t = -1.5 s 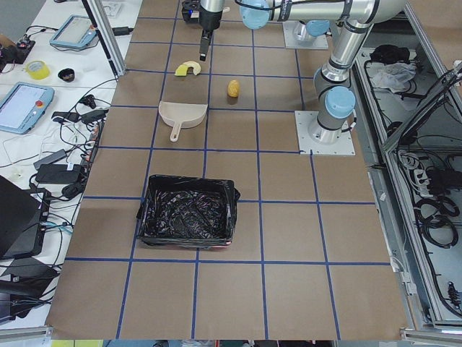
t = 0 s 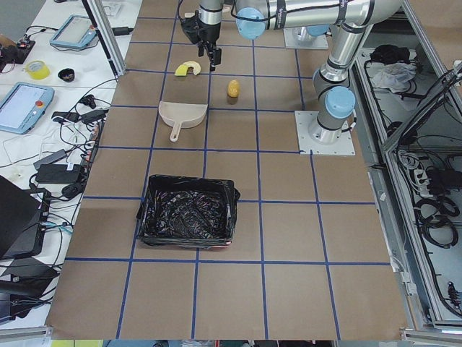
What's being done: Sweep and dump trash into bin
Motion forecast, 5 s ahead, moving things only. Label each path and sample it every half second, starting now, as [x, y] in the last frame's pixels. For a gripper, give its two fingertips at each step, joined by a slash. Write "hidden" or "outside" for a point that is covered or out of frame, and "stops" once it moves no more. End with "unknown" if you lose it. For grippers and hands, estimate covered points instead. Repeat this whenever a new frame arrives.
robot's left gripper: [211, 71]/[201, 58] [214, 77]/[200, 65] [213, 85]/[193, 79] [199, 91]/[177, 89] [184, 101]/[162, 101] [179, 110]/[157, 111] [183, 121]/[163, 121] [183, 126]/[163, 125] [182, 131]/[163, 129] [185, 134]/[166, 133] [183, 135]/[170, 135]
robot's right gripper: outside outside outside outside outside [213, 8]/outside [220, 15]/[219, 6] [222, 16]/[221, 6] [221, 18]/[221, 8] stops

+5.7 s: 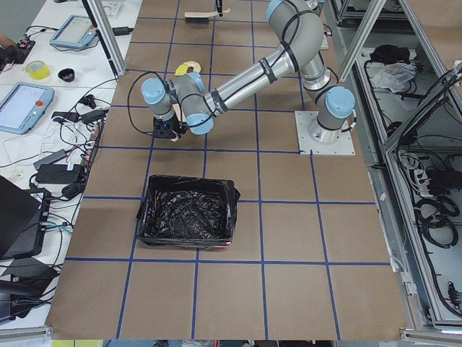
beige dustpan: [182, 116] [181, 114] [180, 111] [179, 106] [178, 102] [179, 97] [180, 90] [182, 83] [183, 81] [185, 78] [185, 76]
hand brush with black bristles: [202, 15] [202, 15] [199, 16] [194, 23] [188, 29] hidden hidden hidden hidden [203, 64] hidden
robot's left gripper: [180, 136]/[173, 136] [178, 134]/[170, 134] [175, 132]/[168, 131] [172, 128]/[165, 127] [171, 120]/[163, 120] [177, 114]/[170, 114] [183, 109]/[176, 109] [183, 98]/[176, 99] [185, 98]/[179, 99] [188, 96]/[182, 97] [187, 92]/[180, 92]
robot's right gripper: [221, 19]/[221, 14] [220, 17]/[220, 14] [219, 15]/[219, 13] [210, 15]/[210, 12] [207, 27]/[207, 24] [208, 41]/[208, 38] [212, 49]/[212, 46] [214, 54]/[214, 51] [216, 60]/[217, 57] [218, 64]/[218, 61] [219, 70]/[220, 68]

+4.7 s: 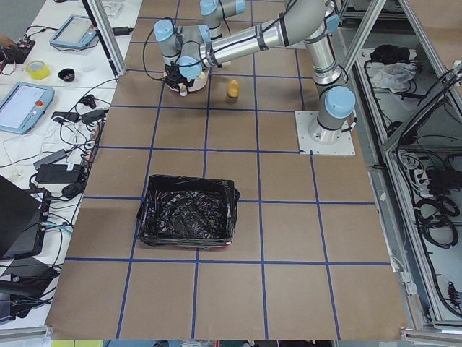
beige dustpan: [186, 77] [185, 75] [184, 72] [184, 71] [185, 73] [187, 78] [199, 89] [215, 103] [227, 112] [229, 109] [231, 106]
hand brush with black bristles: [203, 64] hidden hidden hidden [203, 38] [216, 43] [223, 50] [229, 56] [233, 63] [233, 68] [233, 73]
pale curved food slice: [199, 74] hidden hidden hidden hidden hidden hidden hidden [238, 108] [240, 105] [242, 102]
robot's left gripper: [188, 94]/[181, 95] [186, 91]/[179, 91] [184, 85]/[178, 85] [184, 86]/[177, 86] [182, 92]/[175, 93] [182, 97]/[175, 98] [201, 108]/[194, 108] [223, 126]/[216, 126] [233, 132]/[226, 133] [240, 131]/[233, 132] [240, 126]/[233, 127]
robot's right gripper: [219, 68]/[220, 65] [219, 70]/[219, 67] [215, 62]/[216, 59] [218, 48]/[219, 45] [223, 40]/[223, 36] [237, 44]/[237, 40] [242, 53]/[242, 49] [251, 60]/[251, 56] [255, 63]/[255, 60] [256, 66]/[256, 62] [255, 77]/[256, 74]

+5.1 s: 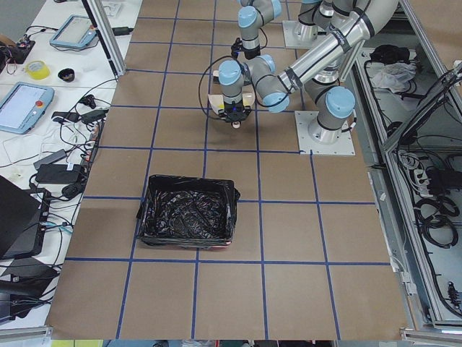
beige dustpan: [232, 105] [231, 98] [229, 91] [226, 85] [219, 81] [212, 81] [201, 91] [189, 101] [183, 123] [183, 149] [185, 170]
hand brush with black bristles: [233, 74] [231, 73] [230, 72] [225, 63] [216, 45] [208, 31] [201, 22] [193, 13] [193, 13] [194, 15] [195, 16]
pale curved food slice: [243, 101] [241, 95] [240, 88] [236, 83] [230, 79] [223, 80] [212, 90] [202, 101] [196, 122] hidden hidden
orange-brown bread roll: hidden hidden [217, 83] [213, 81] [207, 77] [199, 77] [187, 88] [175, 98] hidden hidden hidden
robot's left gripper: [239, 124]/[233, 125] [238, 116]/[231, 117] [235, 108]/[228, 108] [232, 104]/[225, 104] [228, 102]/[222, 102] [215, 102]/[208, 102] [202, 109]/[194, 110] [197, 122]/[189, 123] [194, 145]/[185, 147] [191, 172]/[182, 173] [197, 197]/[187, 197]
robot's right gripper: [255, 79]/[256, 76] [255, 88]/[255, 84] [253, 83]/[253, 79] [248, 64]/[248, 61] [241, 47]/[241, 43] [227, 28]/[227, 25] [216, 15]/[217, 12] [211, 13]/[212, 10] [211, 15]/[211, 13] stops

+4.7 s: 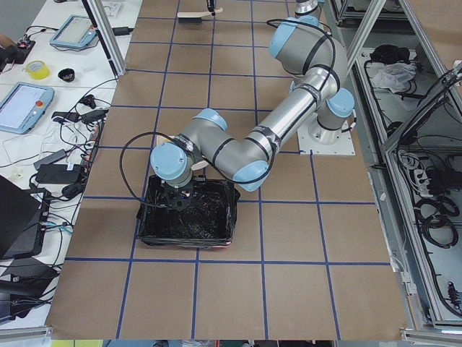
beige dustpan: [184, 160] [185, 176] [187, 191] [186, 205] [180, 214] [174, 223] [172, 229] [170, 233] [168, 236] [166, 214] [164, 192]
small yellow sponge piece: hidden hidden hidden hidden hidden [160, 223] hidden hidden [166, 226] [172, 228] [178, 230]
pale curved food slice: hidden hidden hidden [205, 209] [200, 216] [195, 224] [194, 219] [201, 209] [214, 197] stops
robot's left gripper: [192, 183]/[182, 184] [200, 205]/[190, 206] [202, 229]/[191, 229] [196, 242]/[185, 242] [188, 250]/[177, 251] [178, 262]/[166, 261] [173, 255]/[161, 254] [172, 250]/[160, 248] [169, 243]/[156, 241] [171, 226]/[157, 225] [165, 206]/[153, 205]
robot's right gripper: [213, 17]/[213, 14] [214, 17]/[214, 14] [214, 18]/[214, 14] [214, 19]/[214, 12] [209, 9]/outside outside outside outside outside stops

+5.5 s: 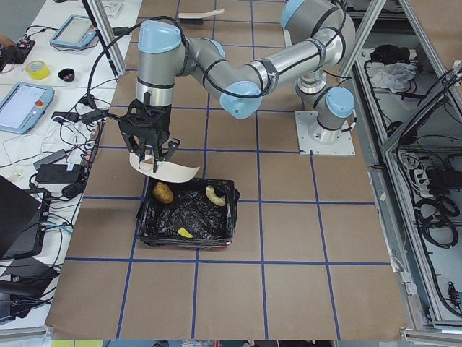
beige dustpan: [162, 168] [159, 143] [157, 123] [160, 115] [165, 113] [172, 114] [177, 115] [180, 117] stops
robot's left gripper: [154, 167]/[142, 164] [155, 151]/[144, 149] [151, 137]/[142, 137] [160, 131]/[152, 132] [165, 133]/[158, 133] [170, 134]/[162, 134] [175, 134]/[168, 134] [180, 137]/[173, 137] [181, 137]/[173, 137] [181, 136]/[169, 136] [170, 130]/[150, 127]

